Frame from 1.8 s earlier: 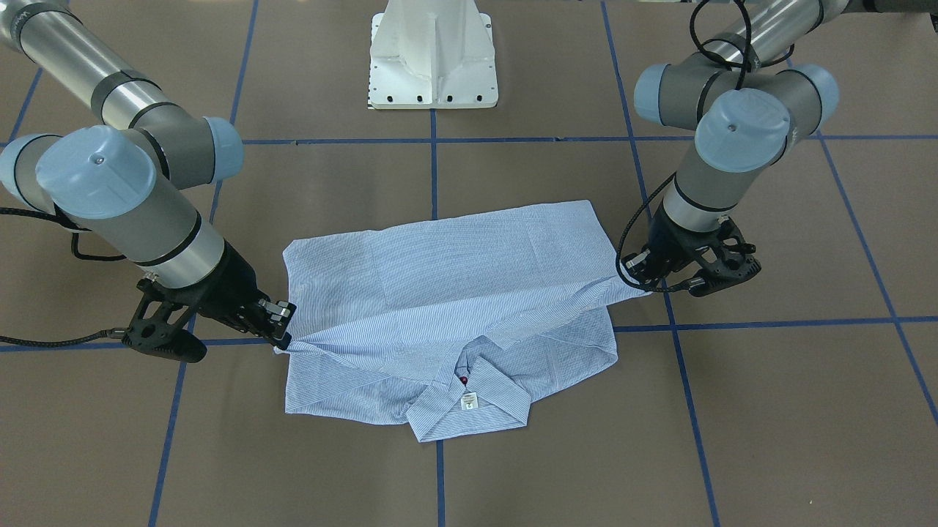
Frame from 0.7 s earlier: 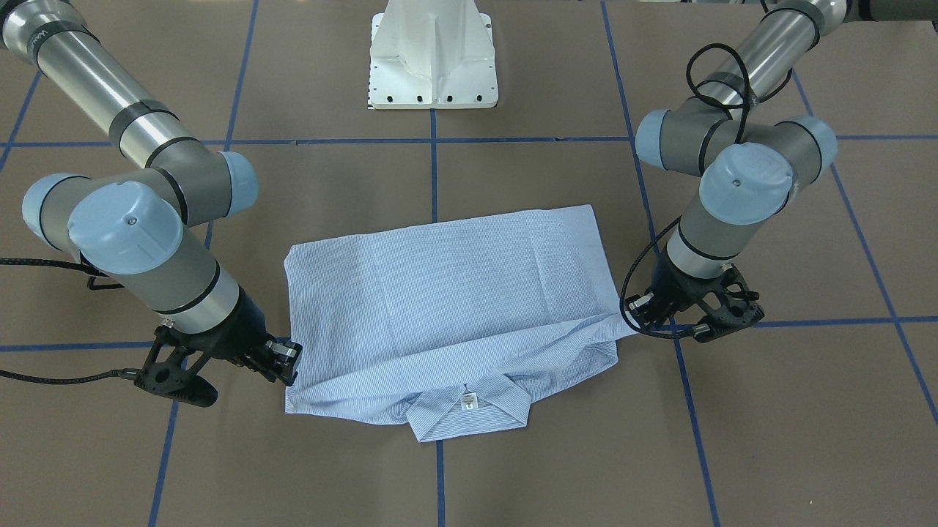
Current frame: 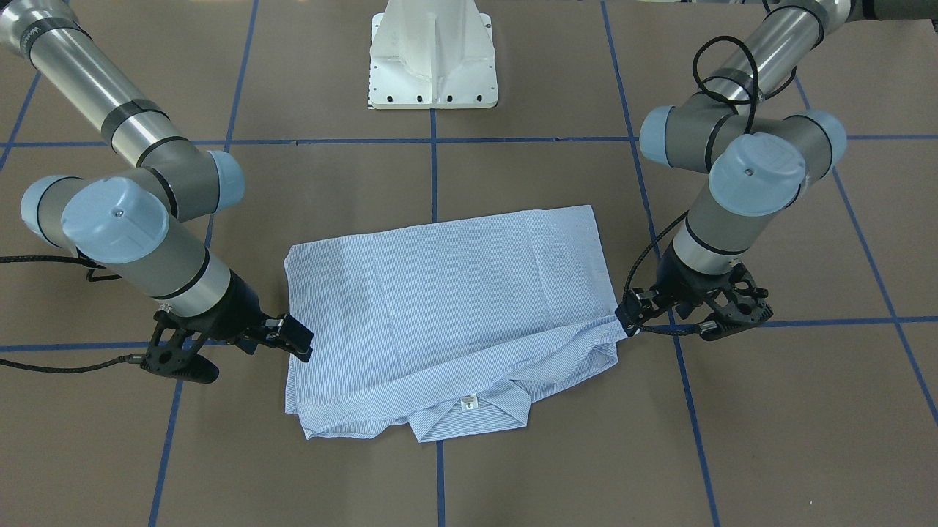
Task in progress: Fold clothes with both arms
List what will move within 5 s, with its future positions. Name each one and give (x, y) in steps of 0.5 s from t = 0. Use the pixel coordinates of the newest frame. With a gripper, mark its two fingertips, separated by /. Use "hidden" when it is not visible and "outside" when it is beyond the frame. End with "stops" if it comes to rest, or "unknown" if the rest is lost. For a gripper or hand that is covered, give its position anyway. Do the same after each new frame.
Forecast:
light blue striped shirt: (447, 319) (447, 319) (447, 319) (447, 319) (445, 317) (443, 314) (418, 289) (387, 258) (355, 227) (344, 217) (342, 215)
robot's left gripper: (678, 316)/(628, 331) (677, 302)/(625, 317) (677, 297)/(626, 312) (679, 294)/(628, 309) (681, 294)/(629, 310) (685, 295)/(633, 311) (687, 290)/(635, 306) (689, 288)/(636, 305) (690, 289)/(638, 305) (692, 286)/(640, 302) (657, 252)/(606, 263)
robot's right gripper: (307, 358)/(256, 351) (306, 301)/(259, 299) (311, 282)/(268, 279) (307, 277)/(288, 276) (300, 272)/(300, 272) (296, 253)/(296, 253) (280, 208)/(280, 208) (263, 160)/(263, 160) (247, 109)/(247, 109) (242, 82)/(240, 82) (267, 96)/(234, 99)

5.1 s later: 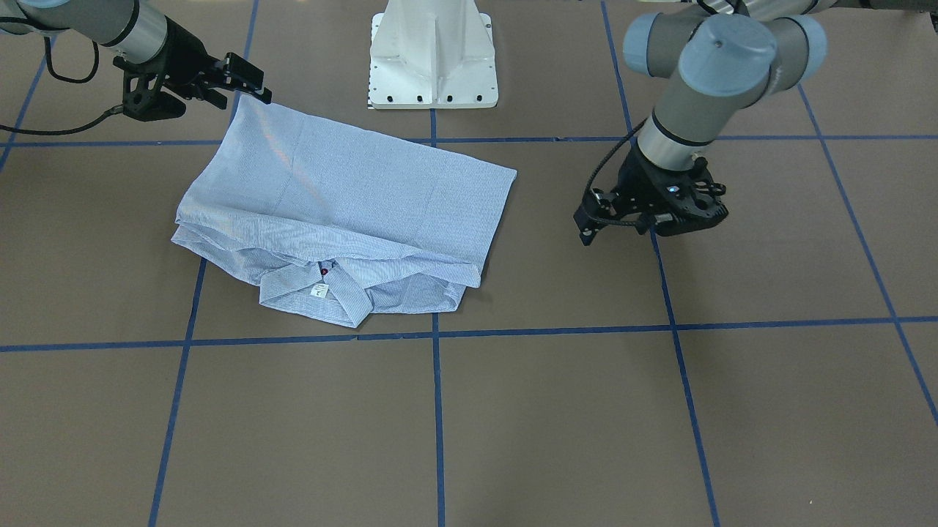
light blue striped shirt: (342, 215) (342, 215) (342, 215) (342, 215) (342, 215) (342, 215) (342, 215) (346, 218) (383, 242) (421, 265) (433, 293)
robot's left gripper: (639, 235)/(588, 245) (542, 163)/(499, 172) (523, 164)/(484, 175) (521, 169)/(485, 181) (520, 172)/(489, 183) (517, 175)/(493, 184) (505, 179)/(502, 180) (509, 185)/(509, 185) (558, 242)/(557, 242) (572, 328)/(572, 328) (555, 408)/(554, 408)
robot's right gripper: (269, 101)/(231, 106) (269, 120)/(227, 130) (275, 125)/(233, 137) (277, 129)/(235, 140) (277, 130)/(235, 141) (276, 131)/(234, 142) (275, 133)/(233, 143) (271, 136)/(229, 146) (264, 140)/(222, 149) (259, 142)/(217, 151) (251, 147)/(210, 156)

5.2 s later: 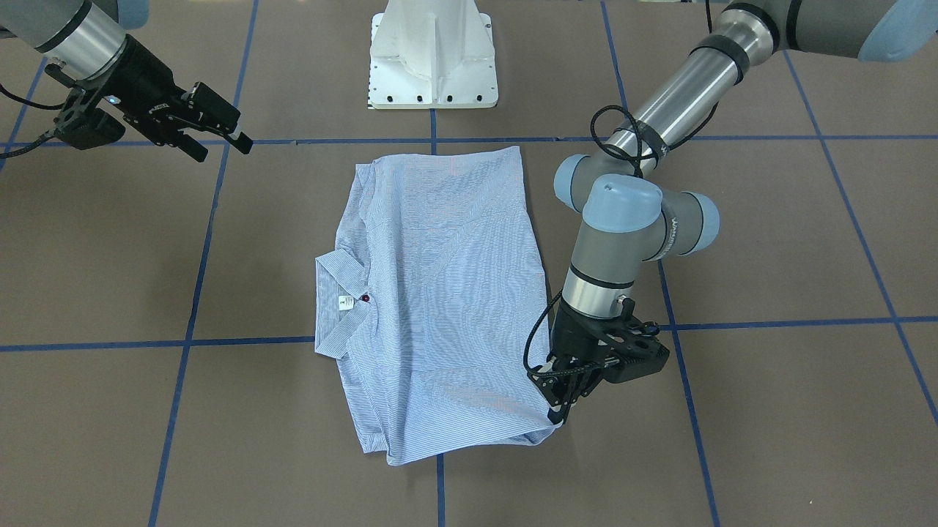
robot's left gripper: (556, 421)/(555, 422) (587, 426)/(557, 435) (619, 373)/(570, 382) (627, 336)/(576, 344) (646, 327)/(597, 337) (654, 327)/(604, 337) stops
robot's right gripper: (250, 151)/(208, 159) (261, 172)/(217, 181) (324, 226)/(276, 235) (364, 254)/(317, 261) (396, 262)/(352, 270) (402, 278)/(359, 285) (394, 286)/(358, 293) (384, 291)/(375, 292) (390, 290)/(365, 296) (384, 293)/(346, 300) (371, 299)/(343, 303)

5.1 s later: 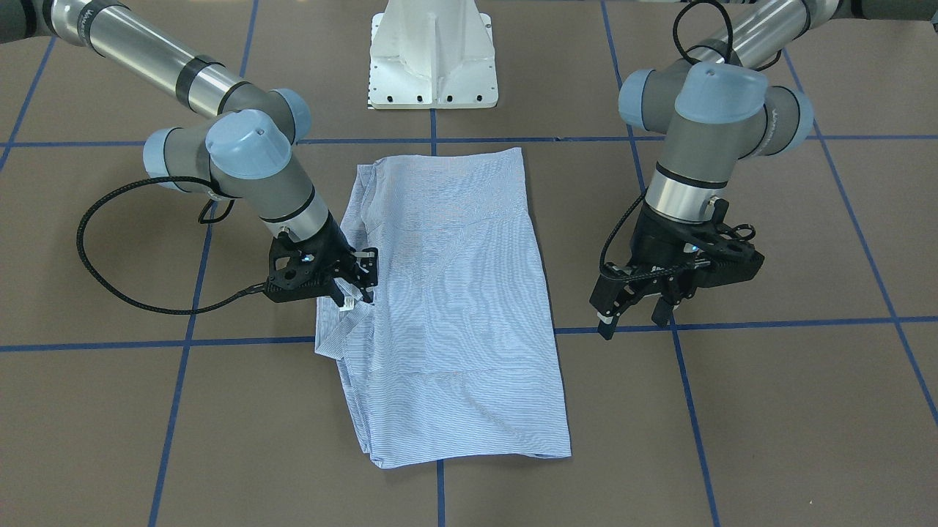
robot's right gripper: (371, 300)/(344, 304) (387, 311)/(361, 314) (386, 312)/(360, 317) (371, 306)/(349, 310) (374, 308)/(357, 311) (388, 312)/(371, 315) (381, 314)/(364, 316) (378, 314)/(362, 316) (371, 316)/(371, 316) (365, 302)/(365, 302) (346, 295)/(346, 295)

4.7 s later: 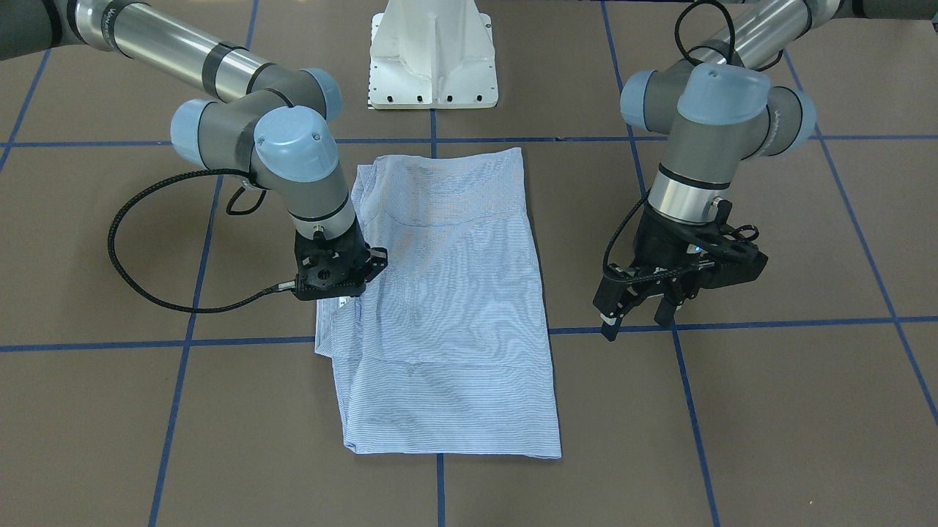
robot's left gripper: (659, 326)/(609, 337) (658, 326)/(609, 337) (655, 322)/(605, 332) (641, 300)/(589, 305) (636, 292)/(584, 294) (634, 290)/(582, 292) (637, 290)/(584, 292) (638, 290)/(585, 292) (637, 288)/(584, 289) (639, 280)/(585, 282) (640, 280)/(586, 282)
robot's right gripper: (357, 294)/(357, 294) (342, 298)/(342, 298) (350, 300)/(330, 302) (363, 288)/(307, 294) (346, 286)/(315, 289) (334, 289)/(331, 290) (344, 288)/(337, 289) (352, 287)/(333, 290) (345, 291)/(329, 294) (339, 293)/(334, 294) (340, 289)/(339, 289)

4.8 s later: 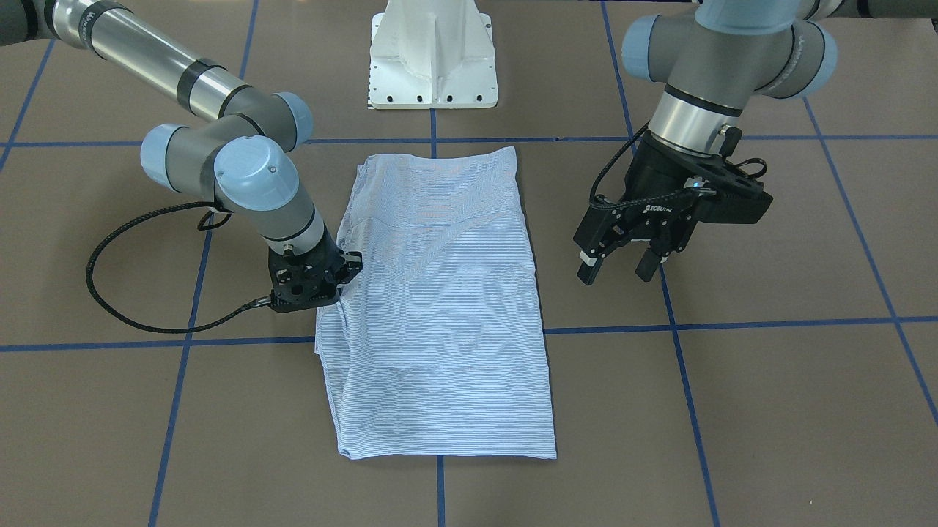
robot's left gripper: (640, 280)/(586, 282) (640, 280)/(586, 282) (639, 280)/(585, 282) (612, 257)/(562, 259) (544, 184)/(503, 187) (523, 151)/(490, 157) (522, 150)/(489, 159) (517, 149)/(487, 158) (506, 156)/(494, 159) (507, 157)/(506, 157) (508, 157)/(507, 157)
robot's right gripper: (338, 292)/(337, 292) (331, 275)/(331, 275) (320, 275)/(313, 277) (339, 268)/(293, 277) (353, 227)/(299, 238) (365, 203)/(312, 214) (368, 201)/(316, 211) (370, 201)/(318, 211) (371, 201)/(320, 210) (397, 189)/(349, 192) (414, 173)/(372, 164)

